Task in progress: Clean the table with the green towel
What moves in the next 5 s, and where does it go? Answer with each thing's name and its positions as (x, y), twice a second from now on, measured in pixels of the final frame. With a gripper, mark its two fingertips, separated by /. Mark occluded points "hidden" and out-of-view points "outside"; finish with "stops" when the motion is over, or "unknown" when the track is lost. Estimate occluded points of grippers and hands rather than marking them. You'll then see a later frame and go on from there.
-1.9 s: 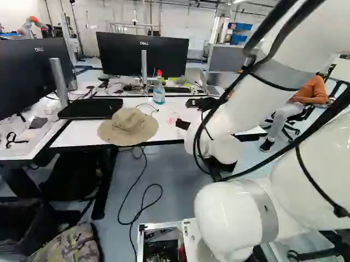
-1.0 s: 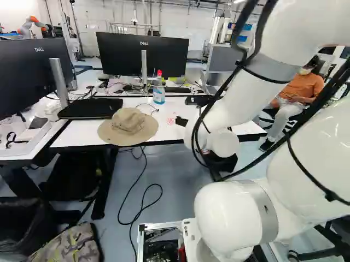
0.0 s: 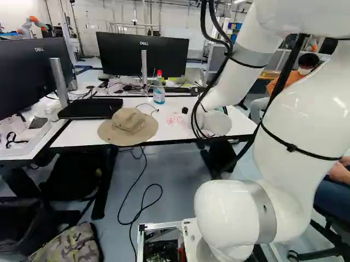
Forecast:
robot's right gripper: (186, 109)/(207, 110) (191, 102)/(212, 104) (196, 98)/(216, 101) (200, 98)/(220, 100) (203, 99)/(222, 101) (203, 100)/(221, 103) (202, 102)/(220, 104) (202, 104)/(219, 106) (202, 105)/(219, 107) (202, 104)/(219, 107) (205, 106)/(215, 107)

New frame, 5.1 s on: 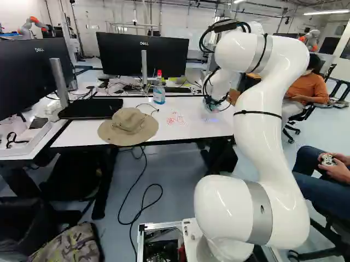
green towel: (211, 105) (211, 104) (206, 98) (205, 99) (203, 102) (205, 105) (207, 109) (206, 111) (206, 114) stops
robot's right gripper: (206, 106)/(213, 107) (208, 104)/(211, 104) (204, 100)/(207, 101) (203, 101)/(207, 101) (202, 103)/(206, 103) (203, 105)/(207, 105) (204, 107)/(209, 107) (203, 110)/(207, 111) (202, 112)/(206, 113) (202, 116)/(206, 116) (202, 117)/(206, 117)

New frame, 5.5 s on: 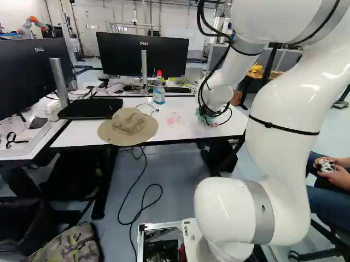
green towel: (206, 116) (206, 116) (206, 116) (202, 114) (196, 115) (202, 116) (207, 118) (208, 117) (202, 114) (198, 117) (204, 117)
robot's right gripper: (202, 117)/(206, 118) (202, 118)/(206, 118) (202, 117)/(206, 118) (198, 115)/(202, 115) (192, 116)/(197, 116) (196, 120)/(200, 120) (203, 121)/(207, 122) (204, 118)/(208, 118) (198, 116)/(202, 116) (194, 118)/(198, 118) (200, 119)/(204, 119)

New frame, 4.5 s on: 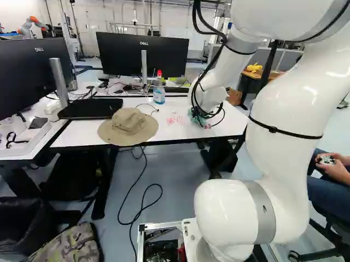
green towel: (198, 117) (204, 117) (206, 116) (204, 112) (203, 112) (201, 115) (201, 115) (196, 110) (192, 105) (187, 102) (179, 103)
robot's right gripper: (194, 118)/(198, 118) (200, 119)/(204, 119) (202, 117)/(206, 118) (201, 113)/(205, 113) (200, 114)/(204, 114) (198, 119)/(202, 119) (197, 117)/(202, 118) (196, 110)/(201, 110) (192, 103)/(196, 103) (184, 103)/(189, 103) (176, 103)/(180, 103)

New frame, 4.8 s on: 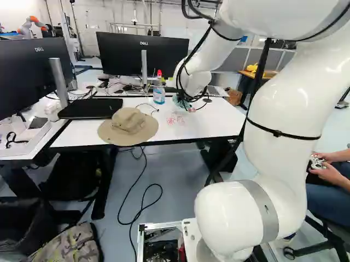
green towel: (182, 102) (176, 105) (177, 109) (177, 111) (177, 112) (177, 112) (177, 112) (177, 112) (177, 111) (172, 110) (168, 113)
robot's right gripper: (179, 102)/(184, 102) (173, 104)/(177, 104) (174, 108)/(178, 108) (174, 110)/(178, 110) (174, 112)/(178, 112) (174, 113)/(178, 114) (174, 114)/(178, 114) (174, 114)/(178, 114) (174, 113)/(178, 113) (169, 111)/(173, 111) (166, 114)/(170, 114)

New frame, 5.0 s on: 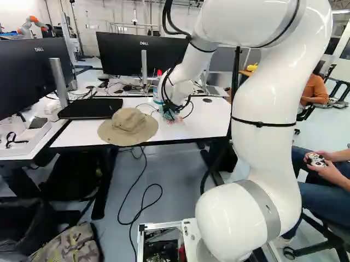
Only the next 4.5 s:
green towel: (168, 113) (167, 116) (168, 118) (170, 121) (178, 121) (183, 119) (185, 116) (181, 113) (175, 113) (169, 115)
robot's right gripper: (166, 114)/(170, 114) (163, 117)/(168, 117) (161, 121)/(165, 121) (166, 123)/(171, 123) (175, 123)/(179, 123) (182, 121)/(186, 122) (182, 117)/(187, 118) (177, 114)/(181, 114) (170, 114)/(174, 114) (165, 116)/(169, 116)

